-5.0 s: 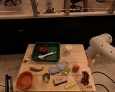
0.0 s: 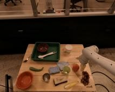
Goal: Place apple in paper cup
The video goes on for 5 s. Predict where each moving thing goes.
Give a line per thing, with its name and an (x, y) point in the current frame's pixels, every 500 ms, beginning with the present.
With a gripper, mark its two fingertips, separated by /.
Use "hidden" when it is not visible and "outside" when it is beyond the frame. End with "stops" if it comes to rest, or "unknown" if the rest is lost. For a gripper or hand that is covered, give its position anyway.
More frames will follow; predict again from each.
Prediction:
red apple: (76, 68) (76, 68) (76, 67) (76, 67) (76, 67) (75, 67) (76, 68) (78, 67) (79, 64) (81, 61) (82, 58)
robot's right gripper: (81, 71)/(76, 60) (82, 71)/(77, 60) (80, 71)/(75, 60) (79, 72)/(74, 61) (80, 72)/(75, 63) (78, 68)/(77, 66) (78, 67)/(77, 66) (79, 66)/(79, 65) (82, 63)/(82, 62) (83, 60)/(83, 59) (82, 57)/(82, 56)

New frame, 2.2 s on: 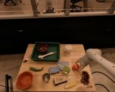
red apple: (75, 67) (76, 67) (77, 67) (79, 65) (80, 63) (81, 60) (81, 58) (80, 56) (79, 55) (78, 54) (77, 53)
robot's right gripper: (79, 70)/(76, 64) (77, 67)/(77, 67) (78, 66)/(78, 66) (81, 65)/(80, 64) (83, 62)/(82, 61) (83, 58)/(83, 57) (82, 56)/(81, 55) (81, 54)/(81, 54) (80, 52)/(80, 52) (79, 50)/(79, 50) (78, 49)/(78, 48)

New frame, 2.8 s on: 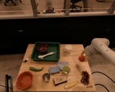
red apple: (82, 58) (81, 57) (79, 56) (78, 54) (77, 53) (76, 52) (75, 50) (74, 49) (73, 48) (72, 46) (70, 45)
robot's right gripper: (82, 57)/(82, 56) (81, 55)/(81, 54) (81, 53)/(80, 52) (80, 51)/(80, 51) (79, 49)/(78, 49) (77, 48)/(77, 47) (76, 47)/(75, 46) (75, 46)/(74, 45) (74, 45)/(73, 45) (73, 44)/(72, 44) (72, 44)/(72, 43)

